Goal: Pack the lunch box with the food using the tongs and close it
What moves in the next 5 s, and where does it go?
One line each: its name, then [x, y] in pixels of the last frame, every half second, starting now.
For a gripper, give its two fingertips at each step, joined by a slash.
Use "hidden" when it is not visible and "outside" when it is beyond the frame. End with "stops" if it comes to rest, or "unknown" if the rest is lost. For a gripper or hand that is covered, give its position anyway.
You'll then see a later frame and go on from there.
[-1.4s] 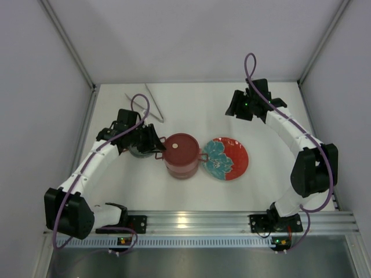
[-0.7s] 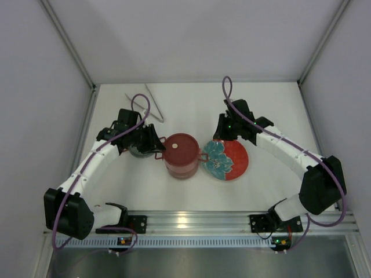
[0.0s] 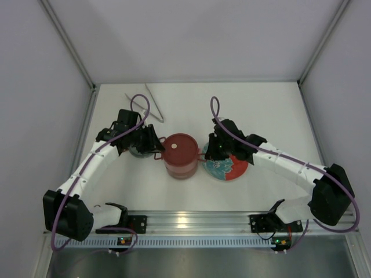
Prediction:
robot's left gripper: [160, 151]/[164, 149] [160, 151]/[164, 150] [159, 150]/[163, 149] [159, 151]/[162, 150] [159, 152]/[162, 150] [159, 152]/[162, 150] [159, 152]/[162, 150] [157, 151]/[162, 150] [148, 147]/[156, 144] [144, 153]/[145, 152] [154, 157]/[155, 156]
robot's right gripper: [205, 157]/[206, 157] [204, 159]/[205, 159] [202, 158]/[203, 158] [201, 157]/[202, 157] [204, 152]/[207, 152] [193, 132]/[195, 131] [179, 149]/[180, 149] [177, 150]/[177, 150] stops

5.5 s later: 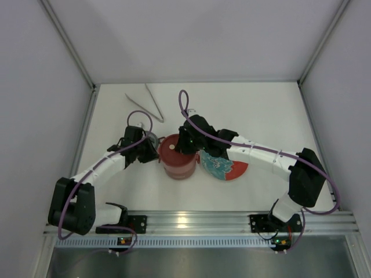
robot's left gripper: [158, 157]/[160, 157] [162, 158]/[164, 157] [163, 160]/[165, 159] [155, 152]/[161, 150] [143, 135]/[150, 131] [130, 135]/[136, 129] [131, 133]/[136, 126] [127, 135]/[132, 127] [127, 129]/[131, 121] stops
robot's right gripper: [176, 150]/[176, 150] [176, 150]/[177, 150] [177, 150]/[177, 150] [179, 150]/[180, 150] [183, 150]/[184, 150] [190, 152]/[194, 151] [198, 146]/[202, 145] [201, 147]/[206, 145] [203, 148]/[207, 146] stops

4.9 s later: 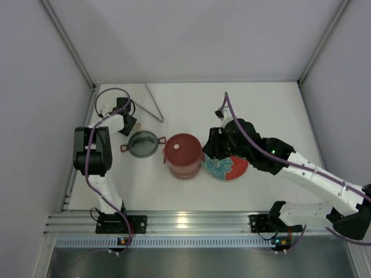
small beige spoon: [134, 126] [134, 125] [134, 125] [134, 125] [134, 125] [134, 125] [134, 125] [134, 125] [135, 125] [136, 123] [136, 117]
robot's left gripper: [127, 132]/[131, 125] [128, 127]/[131, 122] [129, 122]/[132, 118] [128, 124]/[133, 119] [130, 123]/[135, 120] [130, 123]/[135, 120] [131, 124]/[136, 122] [132, 126]/[136, 124] [133, 125]/[135, 124] [135, 126]/[137, 125] [134, 118]/[136, 117]

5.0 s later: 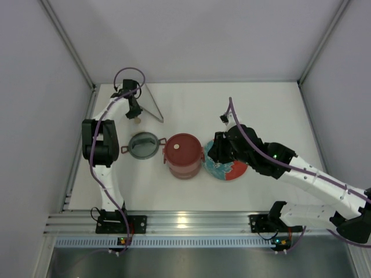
small beige spoon: [136, 117] [145, 111] [163, 116] [175, 134] [183, 148] [184, 154] stops
robot's left gripper: [134, 117]/[136, 116] [144, 110]/[146, 109] [164, 113]/[166, 113] [177, 130]/[179, 131] [186, 145]/[188, 146] [185, 150]/[188, 151] [184, 149]/[190, 150] [159, 124]/[167, 123] [132, 140]/[137, 137] [132, 136]/[136, 133] [131, 133]/[135, 130]
robot's right gripper: [209, 153]/[213, 152] [210, 150]/[214, 149] [218, 146]/[222, 145] [223, 141]/[229, 140] [226, 141]/[231, 141] stops

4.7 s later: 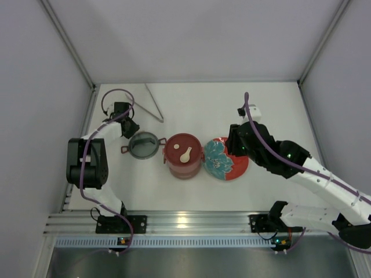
flat beige utensil handle: [137, 133] [137, 133] [137, 133] [137, 133] [138, 128] [139, 127] stops
robot's left gripper: [133, 134]/[136, 130] [132, 134]/[135, 130] [132, 138]/[136, 134] [132, 136]/[136, 133] [133, 128]/[136, 124] [133, 126]/[136, 123] [134, 128]/[138, 125] [134, 129]/[138, 126] [134, 128]/[137, 126] [134, 128]/[136, 127] [137, 126]/[138, 125]
robot's right gripper: [227, 142]/[233, 142] [227, 143]/[234, 142] [227, 144]/[234, 143] [227, 144]/[234, 143] [228, 144]/[234, 143] [229, 143]/[235, 142] [233, 144]/[240, 144] [236, 146]/[243, 146] stops

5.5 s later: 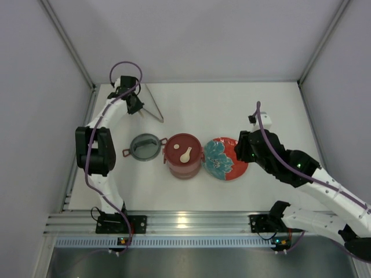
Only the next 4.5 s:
flat beige utensil handle: [139, 111] [159, 111] [170, 120] [180, 140] [179, 149] [180, 150] stops
robot's left gripper: [137, 110]/[139, 109] [157, 106]/[159, 105] [169, 115]/[172, 115] [180, 135]/[183, 136] [180, 144]/[182, 144] [179, 145]/[184, 146] [157, 126]/[166, 126] [139, 151]/[146, 147] [141, 150]/[146, 144] [138, 149]/[143, 140]

